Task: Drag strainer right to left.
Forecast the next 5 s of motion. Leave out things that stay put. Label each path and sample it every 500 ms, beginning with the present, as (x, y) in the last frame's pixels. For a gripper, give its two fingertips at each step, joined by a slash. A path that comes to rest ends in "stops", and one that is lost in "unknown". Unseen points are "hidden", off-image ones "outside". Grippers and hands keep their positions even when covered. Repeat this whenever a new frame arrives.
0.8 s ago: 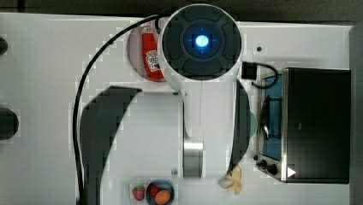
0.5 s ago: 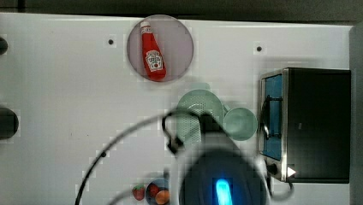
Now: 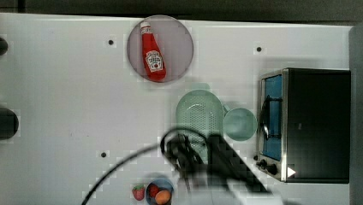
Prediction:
green oval strainer: (200, 125) (200, 125) (200, 125) (196, 124) (191, 122) (181, 125) (166, 124) (147, 121) (126, 118) (111, 118) (97, 118)
robot gripper: (183, 144)/(210, 141) (180, 136)/(202, 134) (177, 128)/(193, 127) (174, 124)/(185, 124) (169, 124)/(175, 124) (159, 127)/(164, 126) (144, 126)/(149, 125) (125, 123)/(129, 122) (104, 119)/(108, 119) (90, 119)/(94, 119) (75, 119)/(80, 119)

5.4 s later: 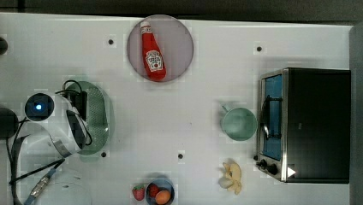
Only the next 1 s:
robot gripper: (65, 119)/(70, 119) (58, 122)/(69, 122) (47, 122)/(67, 121)

